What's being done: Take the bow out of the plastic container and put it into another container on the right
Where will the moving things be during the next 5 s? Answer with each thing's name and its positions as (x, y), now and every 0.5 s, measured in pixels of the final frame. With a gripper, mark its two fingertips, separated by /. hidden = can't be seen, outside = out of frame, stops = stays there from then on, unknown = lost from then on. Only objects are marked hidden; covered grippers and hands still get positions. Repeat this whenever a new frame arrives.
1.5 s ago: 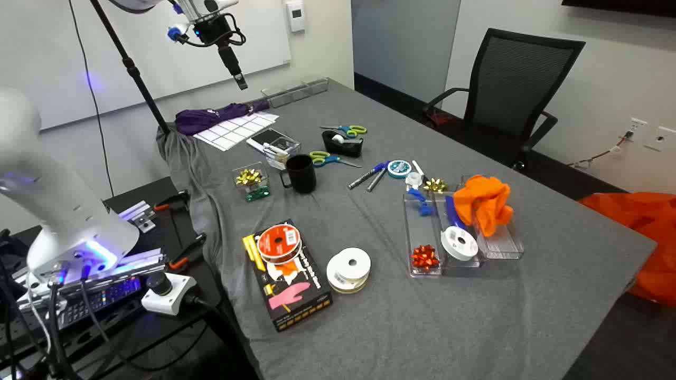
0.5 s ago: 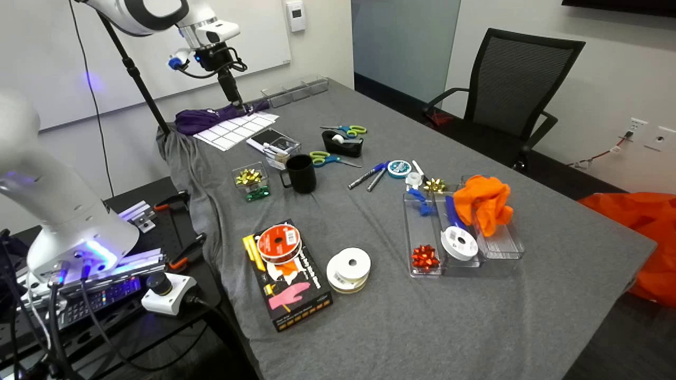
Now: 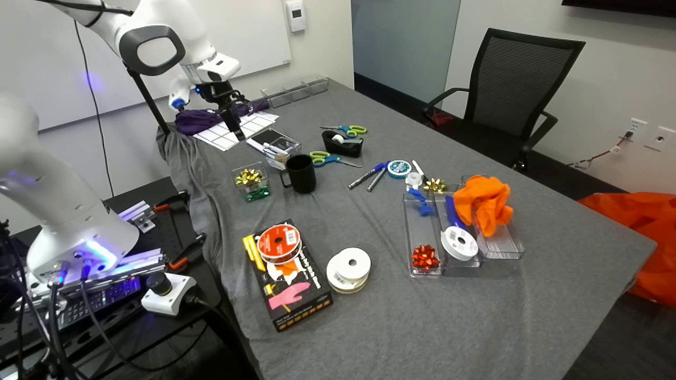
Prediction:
gripper: (243, 137)/(239, 123) (244, 151)/(239, 137) (240, 166)/(234, 155) (242, 169)/(235, 158) (244, 167)/(238, 156) (248, 166)/(242, 155) (249, 168)/(243, 156) (249, 175)/(243, 162) (252, 179)/(247, 168) (252, 180)/(251, 176) (253, 180)/(251, 175)

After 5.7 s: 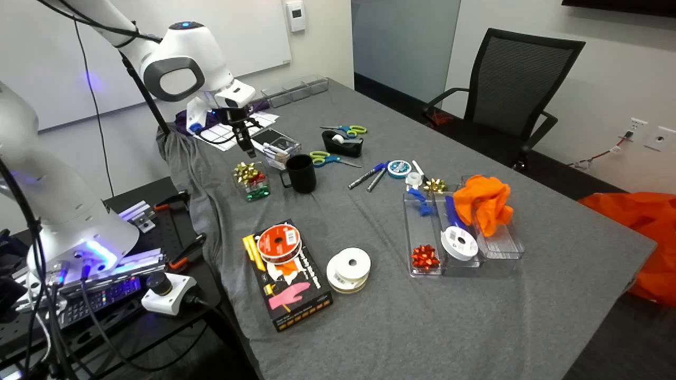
gold gift bow: (246, 172) (245, 179) (244, 183) (245, 183) (245, 184) (245, 187) (245, 186) (245, 178) (241, 165) (237, 157) (253, 151)
gripper: (254, 155)/(253, 151) (258, 144)/(256, 139) (246, 162)/(245, 148) (236, 176)/(244, 161) (240, 183)/(247, 173) (245, 184)/(247, 182) (246, 184)/(246, 184) (246, 170)/(246, 170) (242, 156)/(242, 156) (234, 146)/(234, 146) (248, 143)/(248, 143)

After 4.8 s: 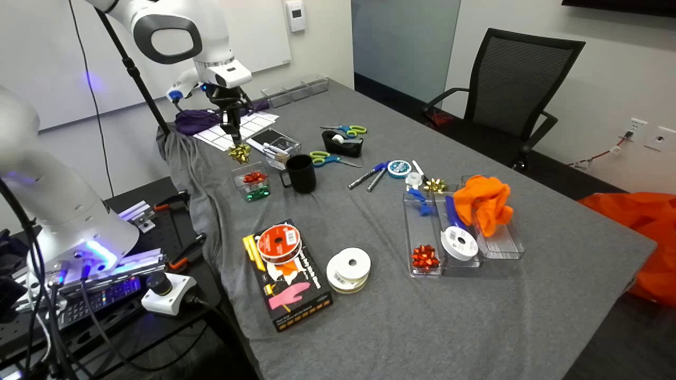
gold gift bow: (239, 153) (274, 148) (309, 142) (330, 140) (350, 139) (368, 139) (382, 167) (399, 192) (414, 210) (424, 226) (421, 236)
gripper: (239, 142)/(239, 142) (265, 139)/(265, 139) (303, 129)/(303, 129) (346, 123)/(346, 123) (356, 121)/(356, 121) (358, 128)/(357, 128) (372, 155)/(372, 155) (390, 182)/(390, 183) (404, 198)/(404, 198) (417, 204)/(411, 206) (422, 194)/(406, 202)

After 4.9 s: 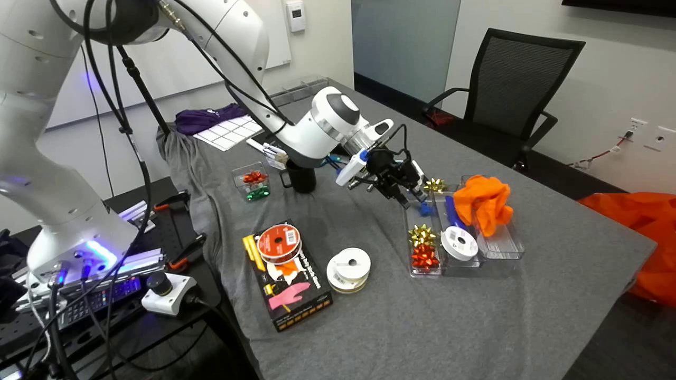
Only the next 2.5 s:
gripper: (421, 199)/(407, 206) (420, 177)/(399, 186) (401, 177)/(378, 180) (378, 184)/(354, 183) (369, 181)/(345, 177) (358, 178)/(334, 169)

